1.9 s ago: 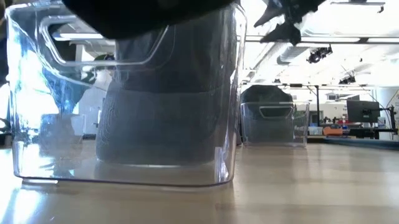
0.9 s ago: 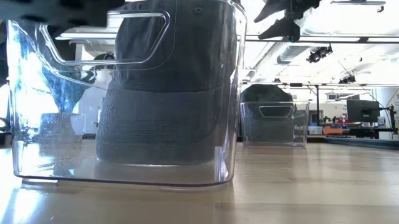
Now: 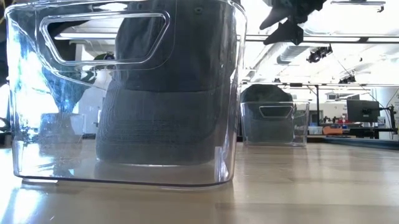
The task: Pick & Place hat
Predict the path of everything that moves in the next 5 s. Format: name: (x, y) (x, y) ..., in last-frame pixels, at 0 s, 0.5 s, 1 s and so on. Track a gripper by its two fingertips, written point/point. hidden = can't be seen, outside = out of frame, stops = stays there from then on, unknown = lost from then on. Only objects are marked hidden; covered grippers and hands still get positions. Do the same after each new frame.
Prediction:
dark gray baseball cap: hidden hidden hidden hidden (215, 65) (252, 33) (272, 17) hidden hidden hidden hidden
robot's left gripper: (196, 104)/(199, 102) (177, 122)/(189, 119) (189, 123)/(191, 123) (194, 77)/(194, 77) (209, 27)/(209, 27) outside outside outside outside outside outside
robot's right gripper: (260, 30)/(264, 44) (261, 31)/(264, 44) (261, 31)/(265, 44) (262, 30)/(266, 43) (270, 16)/(271, 28) (283, 15)/(278, 29) outside outside outside outside outside

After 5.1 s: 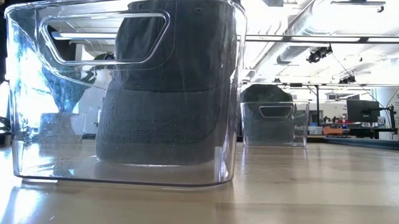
dark gray baseball cap: hidden hidden hidden hidden hidden hidden hidden hidden hidden (252, 2) (229, 7)

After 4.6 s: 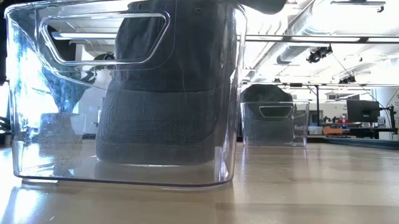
dark gray baseball cap: (166, 80) (166, 80) (166, 80) (167, 80) (167, 81) (167, 82) (170, 88) (170, 88) (170, 87) stops
dark gray baseball cap: (252, 2) (223, 9) (202, 23) (199, 46) (195, 57) (192, 72) (188, 84) (187, 85) (189, 84) (190, 83) (192, 82)
robot's left gripper: outside outside (182, 1)/(182, 1) outside outside outside (162, 12)/outside (162, 19)/outside (162, 19)/outside (156, 1)/outside (139, 7)/outside
robot's right gripper: outside outside outside outside outside outside/(213, 5) outside/(209, 6) (213, 45)/(217, 56) (204, 30)/(204, 32) (194, 34)/(194, 34) outside

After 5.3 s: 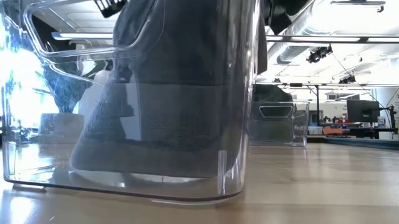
clear plastic bin: (129, 93) (129, 93) (139, 95) (146, 97) (148, 98) stops
dark gray baseball cap: (170, 82) (170, 82) (173, 83) (170, 84) (164, 84) (158, 83) (155, 82) (166, 84) (168, 84) (170, 85) (172, 86)
dark gray baseball cap: (195, 78) (196, 78) (203, 76) hidden hidden hidden hidden hidden hidden hidden hidden
robot's left gripper: outside outside (118, 4)/outside outside outside outside outside outside outside outside outside
robot's right gripper: (199, 11)/(199, 12) (209, 1)/(209, 2) outside outside outside outside outside outside outside outside outside

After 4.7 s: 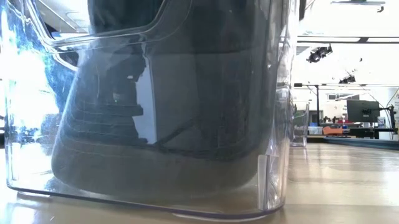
clear plastic bin: (150, 98) (150, 98) (150, 98) (150, 98) (150, 98) (149, 98) (146, 97) (145, 97) (144, 97) (135, 92) (133, 91)
dark gray baseball cap: (171, 85) (174, 86) (176, 87) (177, 88) (177, 88) (176, 88) (172, 87) (170, 87) (169, 87) (156, 83) (155, 82)
robot's left gripper: outside outside outside outside outside outside (39, 41)/(40, 34) outside outside (44, 62)/(45, 57) outside
robot's right gripper: outside outside outside outside outside (306, 69)/(306, 69) (258, 101)/(258, 101) (307, 97)/(307, 97) (275, 137)/(275, 137) (236, 127)/(236, 127) (280, 117)/(280, 117)

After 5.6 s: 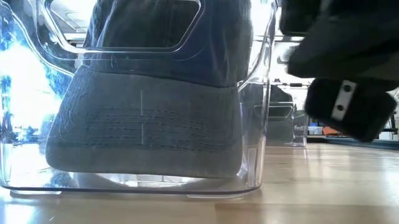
clear plastic bin: (133, 91) (139, 97) (145, 101) (149, 100) (166, 99) (172, 98) (175, 100) (163, 98) stops
dark gray baseball cap: (155, 82) (162, 84) (166, 85) (168, 85) (175, 85) (177, 84) (184, 88) (175, 87) stops
robot's left gripper: outside (57, 113)/(58, 107) (56, 81)/(57, 73) outside (88, 107)/(88, 107) (87, 118)/(87, 118) (134, 126)/(134, 126) (85, 99)/(85, 99) (121, 32)/(121, 32) (153, 65)/(155, 64) (137, 113)/(147, 116)
robot's right gripper: (294, 72)/(294, 72) (235, 92)/(235, 92) (241, 103)/(241, 103) (264, 93)/(264, 93) (278, 79)/(278, 79) (272, 87)/(272, 87) (271, 92)/(271, 92) (309, 82)/(309, 82) (279, 0)/(279, 0) (242, 1)/(242, 1) (240, 12)/(240, 12)

